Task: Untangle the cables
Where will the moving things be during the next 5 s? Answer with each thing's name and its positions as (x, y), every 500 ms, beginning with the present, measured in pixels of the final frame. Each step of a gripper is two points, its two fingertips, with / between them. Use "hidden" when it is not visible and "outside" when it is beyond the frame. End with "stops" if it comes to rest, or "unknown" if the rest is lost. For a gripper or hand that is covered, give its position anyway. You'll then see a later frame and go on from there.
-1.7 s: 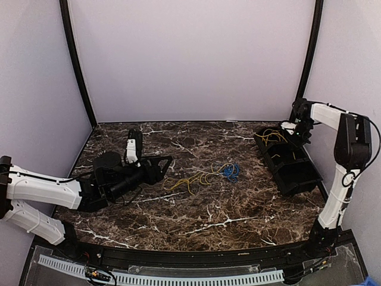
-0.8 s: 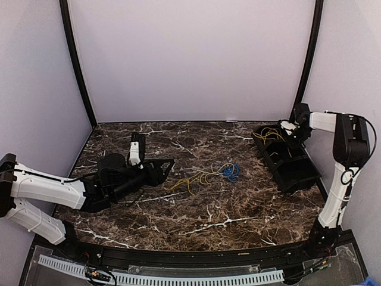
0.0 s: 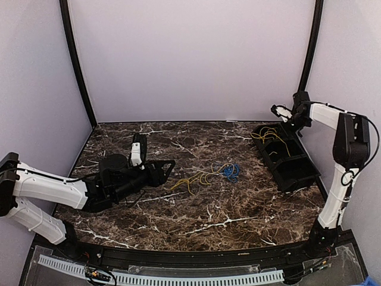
yellow cable: (272, 139) (272, 139) (274, 136) (276, 133) (276, 129) (277, 127) (275, 118) (274, 110) (275, 116) (278, 111) (277, 120)
robot's left gripper: (163, 162)/(174, 162) (164, 162)/(174, 162) (164, 161)/(174, 161) (164, 162)/(175, 162) (165, 162)/(175, 161) (165, 161)/(175, 161) (166, 162)/(176, 162) (166, 163)/(176, 163) (167, 166)/(177, 165) stops
robot's right gripper: (278, 133)/(281, 131) (276, 135)/(277, 134) (279, 124)/(279, 124) (277, 109)/(278, 109) (277, 92)/(277, 92) (277, 86)/(277, 85) (281, 73)/(281, 72) (278, 86)/(278, 86) (280, 84)/(280, 83) (285, 73)/(285, 73) (286, 85)/(286, 85)

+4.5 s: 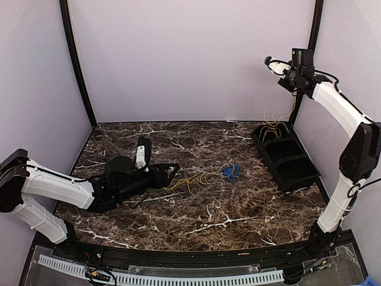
yellow cable: (278, 111) (278, 120) (278, 124) (275, 127) (273, 128) (271, 128) (271, 129) (270, 130) (268, 132) (270, 133) (273, 131)
robot's left gripper: (168, 166)/(178, 166) (169, 168)/(179, 167) (170, 171)/(180, 170) (170, 170)/(179, 170) (170, 172)/(180, 172) (172, 172)/(181, 171) (172, 172)/(181, 171) (172, 172)/(181, 171) (171, 172)/(181, 171) (174, 145)/(193, 139) (187, 125)/(206, 116)
robot's right gripper: (285, 74)/(285, 73) (286, 86)/(286, 86) (288, 99)/(288, 99) (276, 122)/(276, 122) (272, 125)/(272, 124) (270, 121)/(270, 121) (287, 130)/(287, 130) (282, 124)/(282, 124) (277, 138)/(277, 138) (282, 140)/(288, 136) (288, 127)/(297, 122)

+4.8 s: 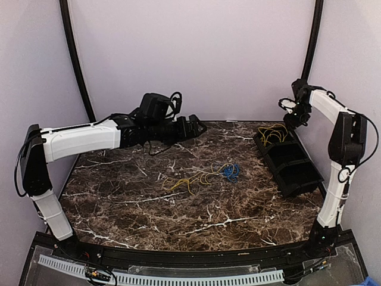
robot's left gripper: (186, 136)/(206, 128) (185, 81)/(191, 60) (202, 79)/(200, 56) (208, 81)/(204, 57) (199, 110)/(210, 102) (152, 136)/(176, 139) (158, 140)/(179, 145) (161, 141)/(181, 145) (166, 150)/(183, 155) (158, 178)/(172, 182) (167, 179)/(167, 179)
robot's right gripper: (288, 129)/(296, 125) (284, 130)/(291, 126) (281, 130)/(288, 125) (280, 129)/(287, 125) (279, 130)/(285, 126) (278, 120)/(284, 117) (276, 126)/(280, 125) (276, 140)/(276, 139) (282, 132)/(288, 129) (256, 147)/(261, 141) (222, 154)/(225, 146)

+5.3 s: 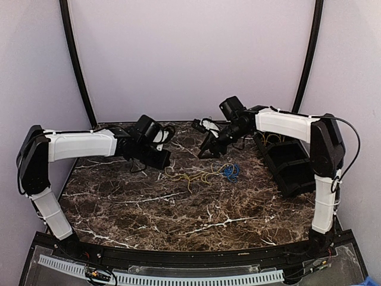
yellow cable: (189, 175) (183, 152) (160, 120) (135, 77) (147, 91) (170, 114) (190, 119) (224, 109) (258, 101) (275, 111) (277, 126)
yellow cable: (205, 176) (204, 168) (206, 167) (207, 166) (208, 165) stops
robot's left gripper: (169, 164)/(169, 164) (167, 126)/(167, 126) (134, 50)/(135, 50) outside (122, 32)/(122, 32) (147, 70)/(148, 69) (158, 69)/(158, 69) (153, 82)/(163, 76) (194, 119)/(208, 114) (280, 93)/(274, 104) (287, 80)/(267, 104)
robot's right gripper: (199, 157)/(202, 149) (190, 176)/(190, 175) (189, 175)/(189, 175) (193, 176)/(195, 174) (201, 157)/(206, 150) (203, 144)/(207, 135) (181, 120)/(185, 112) (192, 120)/(192, 120) (261, 82)/(261, 82) (289, 95)/(289, 94) (284, 113)/(285, 113)

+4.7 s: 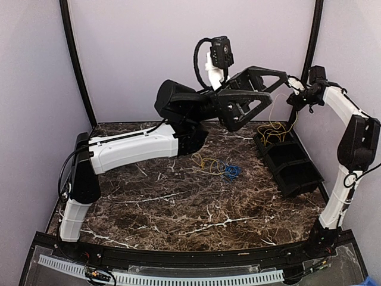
yellow cable: (280, 117) (276, 130) (272, 133) stops
yellow cable: (210, 165) (210, 165) (210, 165) (210, 165) (210, 165) (210, 165) (210, 165) (209, 162) (207, 150) (193, 128) (173, 99)
robot's left gripper: (285, 77)/(269, 99) (284, 86)/(264, 108) (227, 117)/(231, 111) (183, 104)/(199, 100) (175, 114)/(193, 114) (179, 148)/(191, 148) (183, 159)/(192, 158) (196, 159)/(197, 159) (192, 134)/(193, 134) (186, 124)/(187, 124) (150, 47)/(151, 47)
robot's right gripper: (288, 102)/(288, 102) (283, 121)/(283, 121) (277, 138)/(277, 137) (278, 143)/(280, 141) (286, 137)/(289, 134) (262, 118)/(267, 112) (225, 150)/(227, 145) (224, 152)/(227, 148) (212, 144)/(215, 136) (193, 154)/(195, 149) (200, 174)/(202, 171)

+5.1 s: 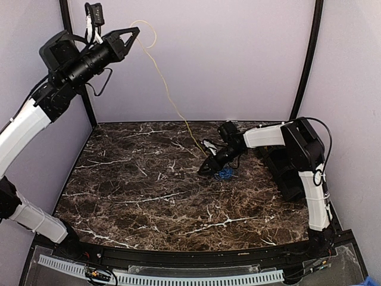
yellow cable: (169, 93) (158, 84) (112, 86) (144, 131) (175, 175) (174, 181) (175, 184) (176, 174) (194, 149) (240, 115) (271, 113)
robot's left gripper: (138, 31)/(138, 31) (123, 30)/(123, 30) (117, 34)/(118, 34) (150, 100)/(150, 100) (163, 152)/(163, 151) (165, 162)/(165, 162) (171, 170)/(171, 169) (171, 171)/(173, 170) (146, 153)/(153, 150) (149, 155)/(156, 151) (149, 156)/(156, 152)
robot's right gripper: (200, 174)/(203, 171) (203, 171)/(207, 167) (209, 165)/(214, 161) (214, 124)/(219, 118) (199, 156)/(201, 150) (186, 192)/(186, 184) (185, 191)/(182, 177) (179, 182)/(179, 182) (198, 122)/(198, 121) (249, 96)/(249, 96) (285, 93)/(285, 93)

